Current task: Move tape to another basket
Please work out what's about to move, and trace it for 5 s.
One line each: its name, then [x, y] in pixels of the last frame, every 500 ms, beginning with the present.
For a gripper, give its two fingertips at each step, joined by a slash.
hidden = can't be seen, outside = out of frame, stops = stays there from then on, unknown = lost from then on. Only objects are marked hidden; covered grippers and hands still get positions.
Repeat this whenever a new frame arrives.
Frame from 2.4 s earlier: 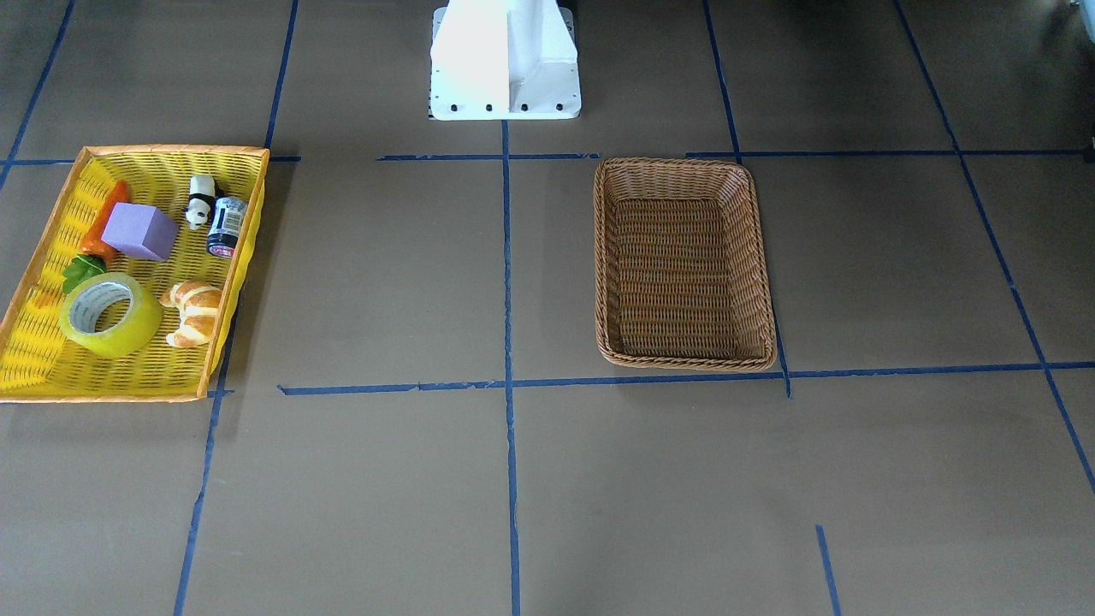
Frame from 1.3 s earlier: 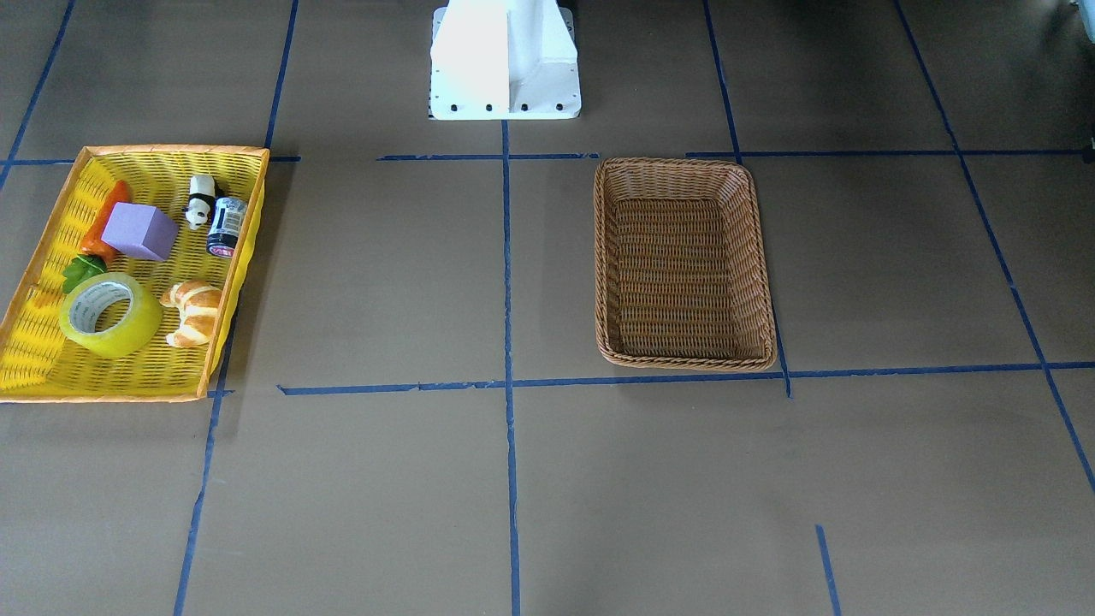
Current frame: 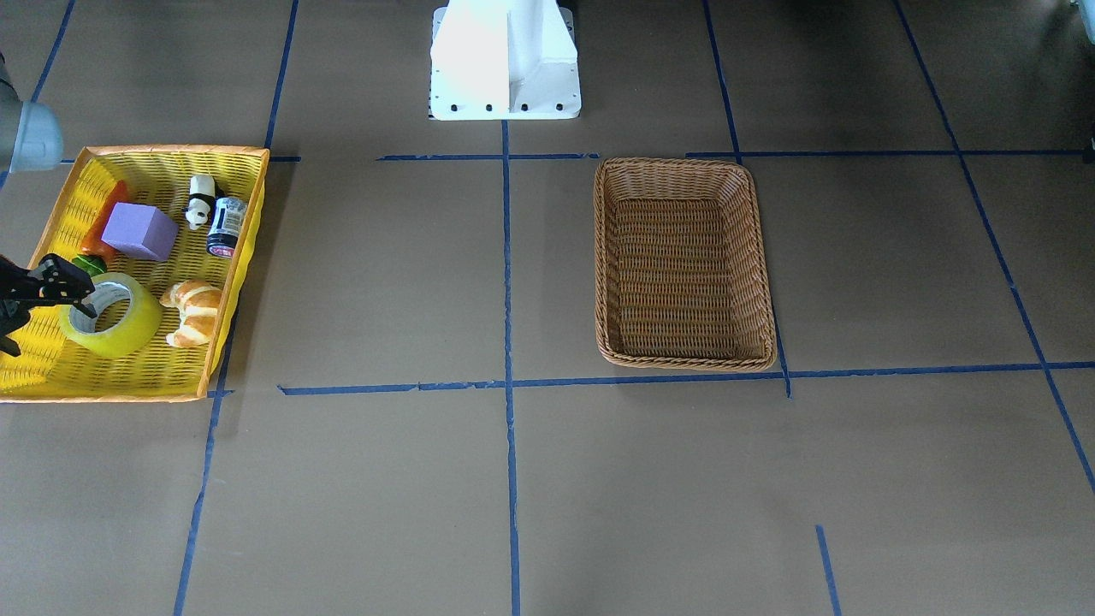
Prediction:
yellow tape roll: [111, 315] [111, 315] [111, 315] [115, 315] [129, 320] [162, 339] [208, 338] [279, 312] [342, 248] [396, 184] [423, 131]
yellow woven basket: [137, 274] [137, 274] [137, 274] [137, 274] [143, 276] [161, 283] stops
toy carrot: [98, 236] [98, 236] [98, 236] [98, 236] [101, 242] [110, 260] [111, 262] hidden hidden [111, 262] [111, 262]
toy croissant: [193, 313] [193, 313] [193, 313] [194, 313] [204, 313] [233, 315] [217, 325] stops
robot's left gripper: outside/[1087, 159] outside/[1087, 159] outside/[1087, 159] outside/[1087, 159] outside/[1087, 160] outside outside/[1072, 205] [1015, 236]/[956, 203] [901, 219]/[852, 181] [832, 192]/[789, 147] [731, 145]/[703, 91]
robot's right gripper: [91, 316]/[21, 351] [105, 320]/[40, 354] [109, 323]/[60, 350] [97, 334]/[83, 342] [104, 338]/[91, 346] [142, 360]/[128, 366] [188, 359]/[174, 366] [273, 331]/[261, 338] [340, 275]/[331, 285] [397, 216]/[391, 227] [426, 164]/[421, 176]

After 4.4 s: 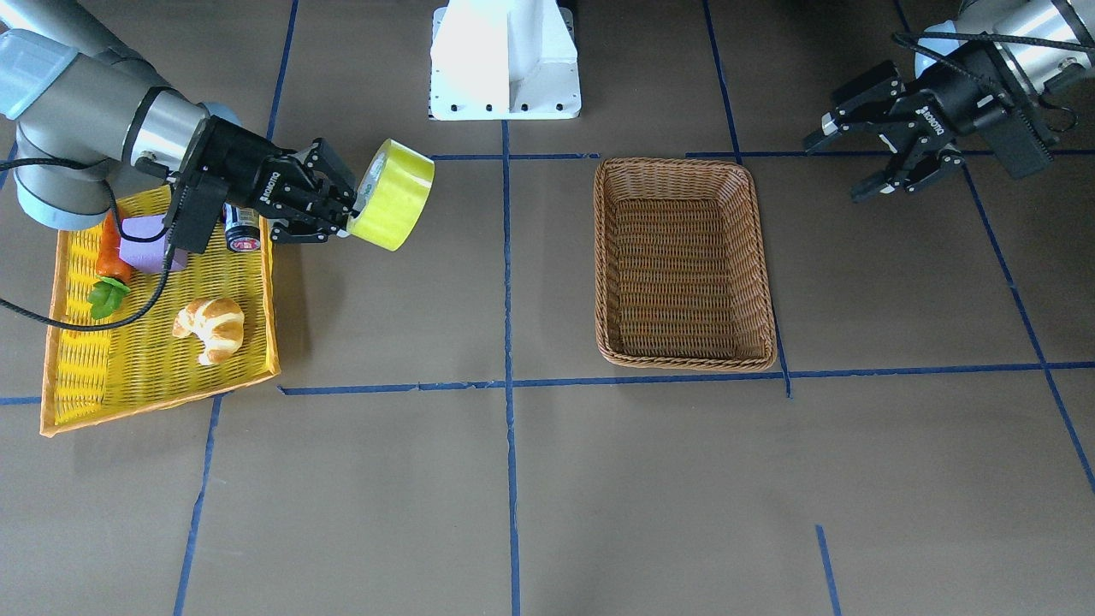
yellow tape roll: [390, 195] [419, 142] [433, 84] [445, 24] [451, 11] [455, 5] [460, 0] [465, 0] [469, 0] stops
robot's left gripper: [849, 196]/[805, 152] [749, 158]/[718, 107] [663, 72]/[642, 6] outside outside outside outside outside outside outside outside
robot's right gripper: [385, 227]/[378, 238] [420, 178]/[415, 190] [450, 103]/[446, 117] [460, 45]/[460, 60] [473, 8]/[472, 23] [475, 4]/[475, 19] [477, 3]/[477, 19] [480, 2]/[479, 17] outside/[486, 11] stops

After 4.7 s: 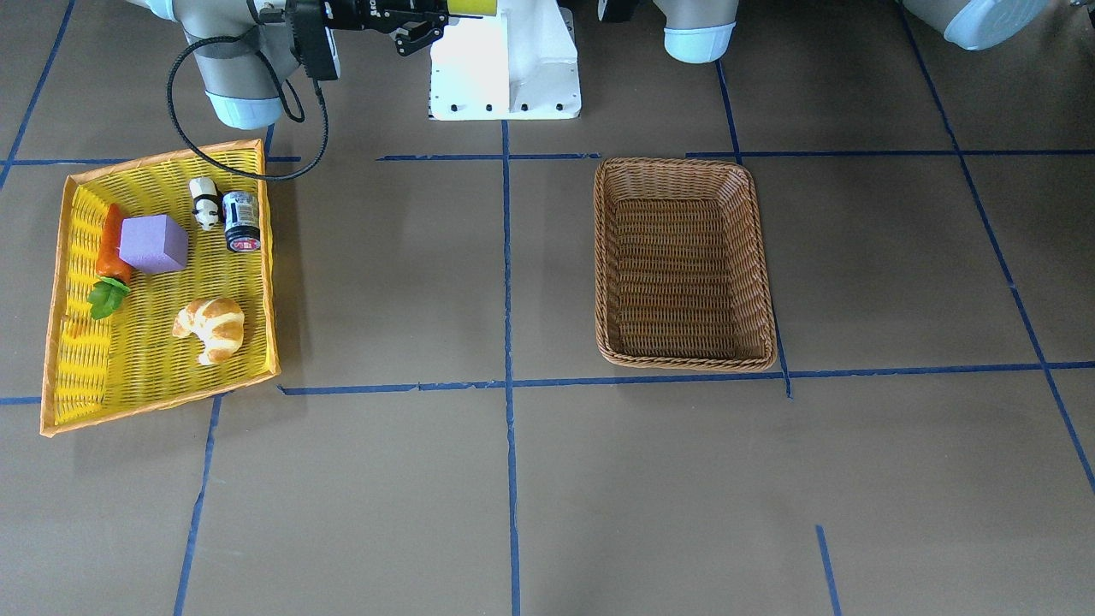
yellow tape roll: [472, 0] [474, 0] [476, 0] [489, 2] [516, 9] [551, 89] [585, 169] [625, 214] [665, 248] [685, 281] [688, 284]
robot's left gripper: outside outside outside outside outside [499, 82]/[493, 72] [547, 178]/[536, 172] [610, 228]/[598, 226] [654, 249]/[641, 249] [675, 258]/[643, 255] [789, 237]/[725, 223]
robot's right gripper: outside/[488, 9] outside/[488, 12] outside/[476, 36] outside/[455, 36] [390, 28]/[375, 96] [265, 93]/[236, 143] [197, 183]/[156, 215] [146, 258]/[83, 280] [37, 245]/outside outside outside

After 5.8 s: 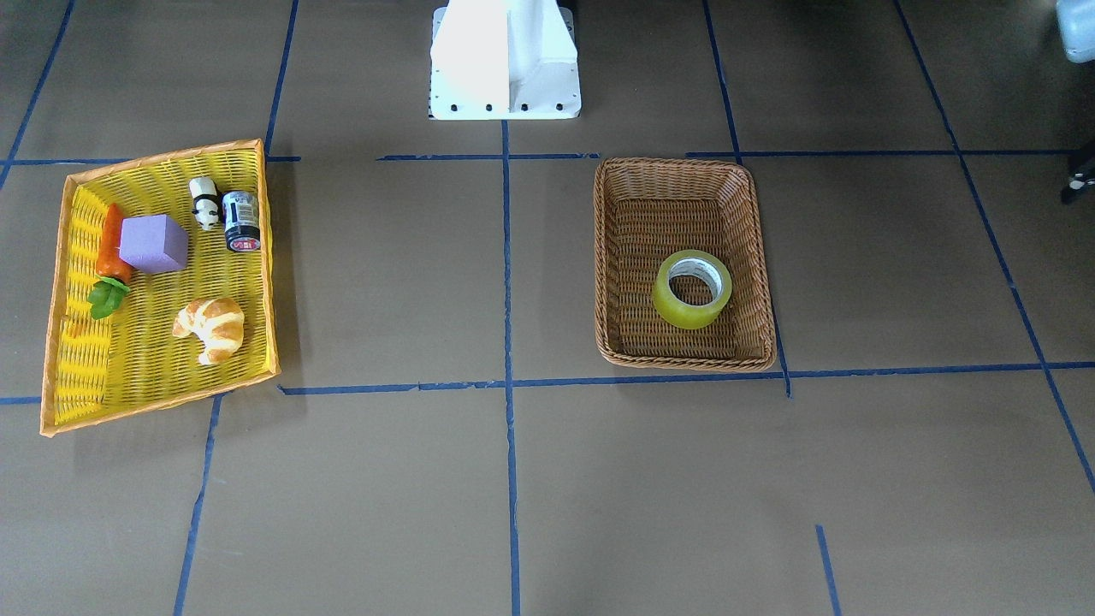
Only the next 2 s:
robot's left gripper: outside/[1067, 200] outside outside stops

